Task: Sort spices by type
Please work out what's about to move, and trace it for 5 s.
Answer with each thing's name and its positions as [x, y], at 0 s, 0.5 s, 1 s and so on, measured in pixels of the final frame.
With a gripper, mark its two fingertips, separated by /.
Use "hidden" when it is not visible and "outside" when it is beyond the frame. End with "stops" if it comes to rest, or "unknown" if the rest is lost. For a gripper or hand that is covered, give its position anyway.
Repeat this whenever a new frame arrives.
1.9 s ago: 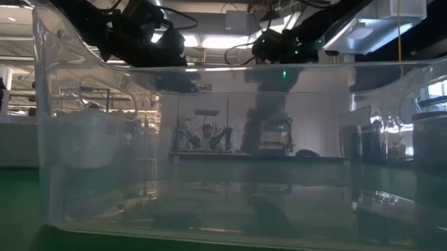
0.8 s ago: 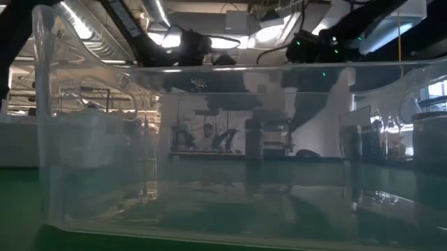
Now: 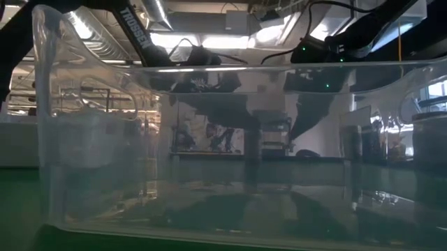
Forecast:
slim spice bottle with black cap: [253, 142] [242, 114] [186, 100] [159, 111] [152, 130] [156, 139] stops
robot's left gripper: [253, 127]/[260, 127] [245, 99]/[251, 99] [193, 87]/[200, 89] [156, 111]/[165, 112] [155, 124]/[167, 126] [151, 93]/[164, 94] [159, 92]/[171, 92] [163, 91]/[174, 92] stops
robot's right gripper: [291, 138]/[293, 138] [293, 139]/[295, 139] [288, 136]/[291, 136] [284, 133]/[286, 133] [284, 133]/[287, 134] [285, 118]/[291, 115] [324, 106]/[337, 97] [333, 113]/[350, 109] [335, 118]/[355, 112] [330, 123]/[350, 118] [338, 130]/[360, 122]

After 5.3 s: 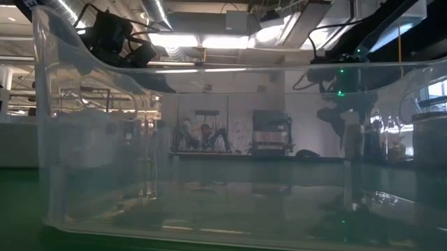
gold-lidded jar with pinkish label: [351, 145] [351, 145] [350, 145] [348, 145] [342, 144] [329, 142] [310, 141] [293, 138] [280, 124] [260, 93] [239, 55]
robot's left gripper: [165, 94]/[175, 95] [166, 94]/[176, 95] [166, 94]/[176, 94] [165, 94]/[175, 95] [165, 94]/[175, 95] [165, 94]/[176, 94] [172, 92]/[181, 90] [179, 96]/[185, 93] [179, 106]/[179, 103] [173, 106]/[163, 101] [166, 100]/[156, 92]
robot's right gripper: [341, 135]/[364, 126] [337, 135]/[358, 127] [329, 131]/[350, 124] [340, 136]/[361, 127] [333, 140]/[355, 133] [329, 141]/[344, 136] [302, 139]/[314, 137] [289, 136]/[300, 136] [279, 128]/[289, 132] [258, 62]/[269, 81] [261, 4]/[275, 45]

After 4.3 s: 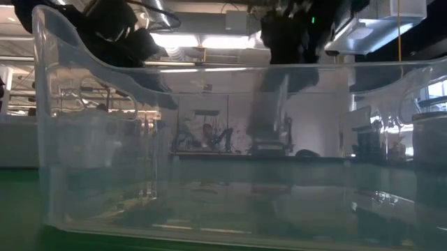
clear plastic bin: [255, 143] [255, 143] [255, 143] [248, 143] [233, 135] [227, 132] [213, 108] [213, 138] [216, 128] [216, 136] [228, 142]
gold-lidded jar with pinkish label: [268, 107] [248, 70] [227, 33] [221, 53] [203, 18] [203, 39] [218, 98] [198, 99] [209, 112] [209, 120] [214, 122]
robot's left gripper: [176, 107]/[170, 103] [167, 102]/[156, 95] [166, 100]/[156, 92] [166, 101]/[157, 94] [168, 99]/[159, 92] stops
robot's right gripper: [265, 96]/[276, 106] [266, 19]/[278, 53] outside/[254, 39] [225, 20]/[237, 59] [225, 9]/[233, 55] outside/[235, 34] [231, 81]/[240, 108] [200, 84]/[215, 103] [206, 108]/[223, 116] [196, 98]/[218, 112] [238, 72]/[248, 95]

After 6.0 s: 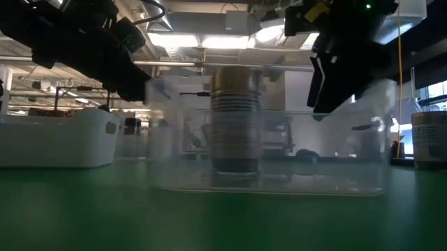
gold-lidded jar with grey barcode label: [432, 141] [432, 141] [432, 141] [432, 141] [432, 141] [431, 141] [430, 141] [406, 130] [367, 105] [332, 74] [319, 61]
robot's right gripper: [316, 120]/[312, 108] [325, 100]/[328, 92] [357, 94]/[359, 83] [403, 102]/[402, 92] [420, 106]/[417, 98] [437, 121]/[436, 109] [442, 143]/[442, 134] [414, 139]/[418, 133] [361, 117]/[369, 120] [325, 55]/[333, 73] [324, 40]/[330, 69]

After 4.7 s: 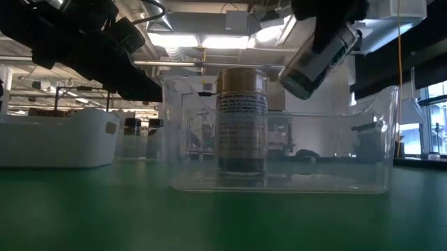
clear plastic bin: [279, 143] [279, 143] [284, 143] [288, 143] stops
gold-lidded jar with grey barcode label: [320, 60] [318, 61] [316, 90] [314, 118] [314, 123] stops
robot's left gripper: [168, 99]/[160, 92] [168, 99]/[160, 92] [169, 98]/[161, 90] [170, 96]/[162, 88] [170, 96]/[162, 88] [171, 94]/[164, 84] stops
robot's right gripper: [320, 52]/[327, 71] [320, 47]/[326, 79] [323, 106]/[330, 122] [318, 101]/[329, 123] [403, 30]/[407, 58] outside outside outside stops

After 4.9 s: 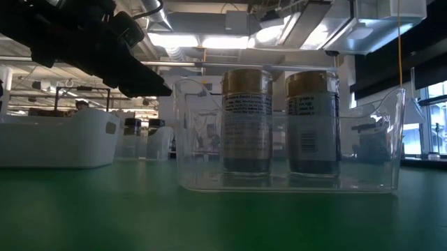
clear plastic bin: [288, 143] [286, 143] [276, 143] stops
gold-lidded jar with pinkish label: [247, 122] [246, 122] [239, 123] [236, 123] stops
gold-lidded jar with grey barcode label: [314, 123] [312, 124] [305, 125] [304, 125] [302, 125] stops
gold-lidded furikake jar with green label: hidden hidden [323, 20] [296, 68] [291, 114] [273, 118] [269, 119] stops
robot's left gripper: [170, 92]/[161, 82] [170, 92]/[161, 82] [169, 90]/[158, 81] [169, 90]/[158, 81] [169, 90]/[158, 81] [169, 88]/[159, 77] [157, 57]/[153, 52] [139, 49]/[138, 48] [140, 52]/[140, 52] [132, 63]/[132, 63] [122, 61]/[122, 61]
robot's right gripper: outside outside outside/[366, 5] [306, 65]/[325, 82] [297, 104]/[321, 112] [324, 49]/[328, 59] [341, 57]/[340, 57] [348, 50]/[347, 51] [350, 73]/[350, 74] [357, 57]/[356, 58] [358, 74]/[357, 75]

